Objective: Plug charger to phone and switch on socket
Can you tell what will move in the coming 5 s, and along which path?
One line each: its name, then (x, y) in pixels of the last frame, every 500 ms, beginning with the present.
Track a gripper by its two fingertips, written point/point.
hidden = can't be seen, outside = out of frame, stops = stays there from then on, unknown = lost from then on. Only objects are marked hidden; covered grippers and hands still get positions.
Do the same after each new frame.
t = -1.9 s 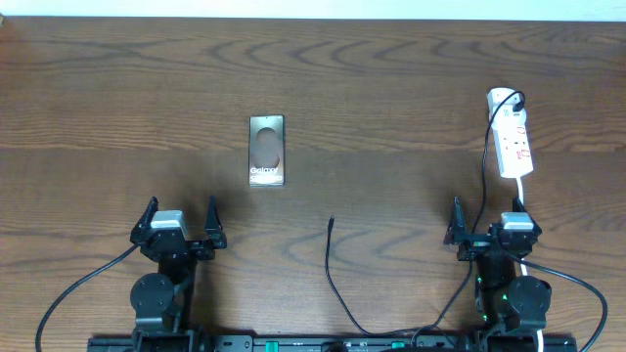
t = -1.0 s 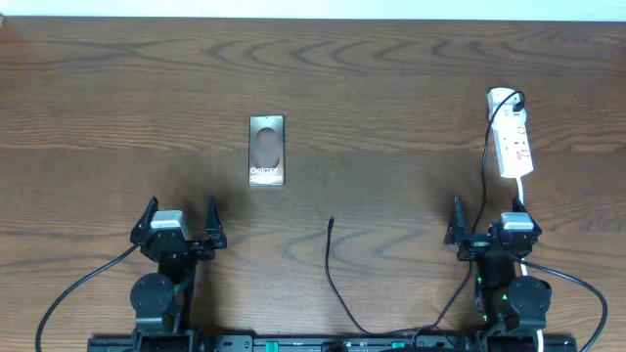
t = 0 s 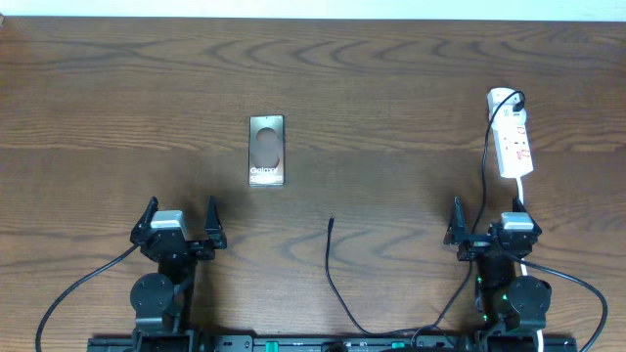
robot's left gripper: (158, 200)/(210, 200) (158, 200)/(210, 200) (158, 200)/(210, 200) (157, 200)/(209, 200) (151, 175)/(206, 175) (160, 128)/(212, 127) (172, 124)/(221, 124) (175, 127)/(221, 127) (172, 112)/(223, 110) (222, 118)/(268, 122) (243, 131)/(286, 133)

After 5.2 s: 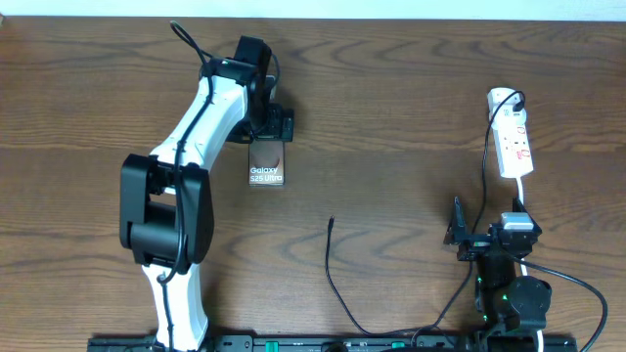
robot's left gripper: (247, 136)/(290, 137) (247, 134)/(290, 135) (249, 140)/(292, 141) (250, 150)/(291, 151) stops

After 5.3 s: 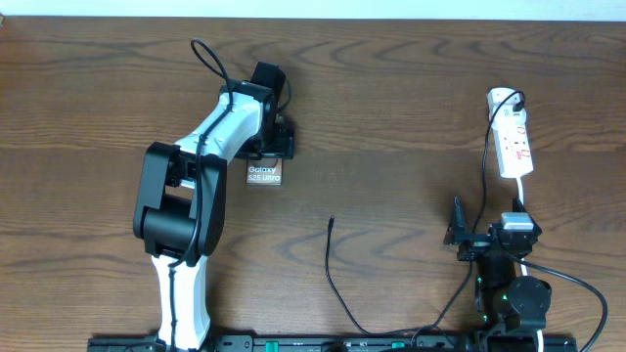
Galaxy smartphone: (265, 150) (264, 150) (264, 150) (264, 150) (264, 150) (264, 150) (264, 146) (265, 142) (267, 143) (275, 146) (284, 137)
robot's left gripper: (251, 154)/(286, 156) (252, 154)/(285, 156) (253, 154)/(283, 156) (253, 154)/(283, 156) (253, 154)/(283, 156) (253, 154)/(283, 156) (253, 153)/(283, 155) (254, 148)/(284, 150) (254, 147)/(284, 148) (267, 154)/(295, 151) (277, 146)/(297, 132)

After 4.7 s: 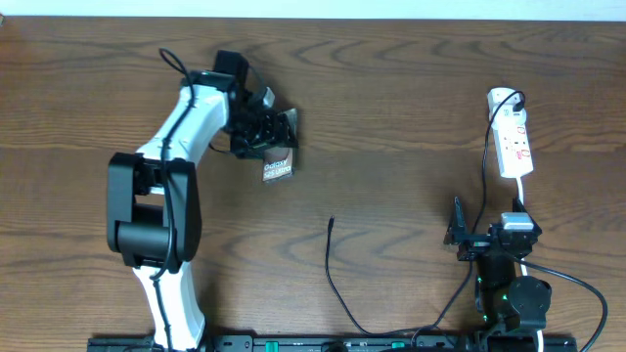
Galaxy smartphone: (280, 146) (287, 131) (292, 124) (293, 120) (293, 118) (293, 117) (293, 117) (293, 116) (292, 114) (292, 110) (290, 101)
robot's left gripper: (271, 152)/(297, 145) (281, 142)/(297, 125) (289, 136)/(300, 112) (289, 133)/(299, 105) (289, 132)/(299, 102) (289, 132)/(299, 102) (289, 132)/(299, 102) (289, 131)/(299, 101) (290, 128)/(299, 98) (289, 126)/(298, 96) (287, 114)/(295, 84)
robot's right gripper: (455, 200)/(510, 199) (455, 200)/(510, 199) (455, 200)/(510, 199) (455, 200)/(510, 199) (455, 200)/(510, 199) (455, 200)/(510, 199) (456, 199)/(510, 199) (460, 193)/(516, 192) (453, 192)/(503, 194) (415, 152)/(452, 158) (366, 141)/(391, 147)

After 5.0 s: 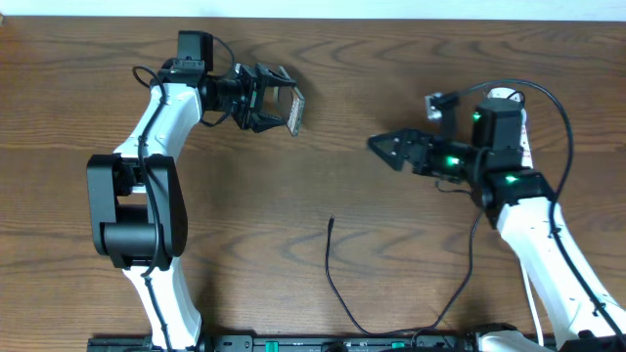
robot's left gripper: (287, 114)/(295, 84) (285, 106)/(291, 75) (284, 106)/(290, 74) (283, 106)/(289, 74) (283, 105)/(288, 73) (291, 107)/(297, 75) (294, 106)/(300, 74) (296, 106)/(301, 74) (296, 107)/(302, 74) (302, 108)/(308, 76) (302, 106)/(308, 73)
robot's right gripper: (366, 141)/(391, 147) (322, 137)/(351, 145) (313, 138)/(339, 149) (290, 130)/(318, 144) (296, 131)/(326, 127) (295, 108)/(327, 103) (285, 113)/(316, 113) (288, 101)/(318, 102) (287, 106)/(313, 106) (283, 103)/(304, 102) (290, 101)/(303, 101)

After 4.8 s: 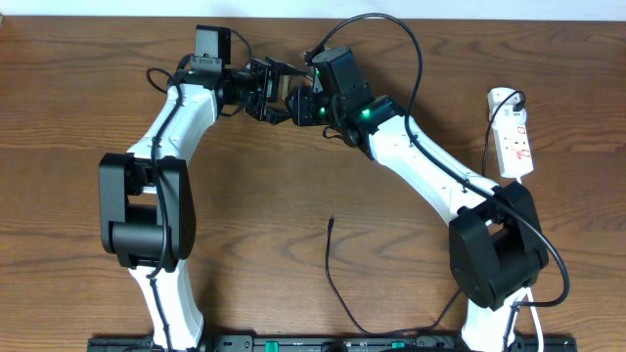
Galaxy smartphone: (297, 92) (299, 91) (299, 91) (298, 91) (296, 90) (310, 83) (326, 70) (300, 53) (258, 58) (256, 52) (248, 53)
robot's left gripper: (302, 107)/(308, 75) (302, 106)/(308, 73) (302, 106)/(307, 73) (301, 106)/(306, 73) (300, 109)/(308, 67) (280, 97)/(285, 55) (247, 82)/(251, 44) (247, 80)/(254, 46) (251, 65)/(257, 30) (247, 54)/(248, 19) (247, 53)/(247, 20)
robot's right gripper: (288, 102)/(303, 102) (292, 100)/(303, 100) (296, 100)/(302, 100) (301, 99)/(301, 99) (298, 100)/(298, 100) (309, 91)/(310, 91) (328, 74)/(329, 74) (308, 57)/(308, 57) (268, 62)/(268, 63) (270, 58)/(270, 58) (253, 61)/(253, 61)

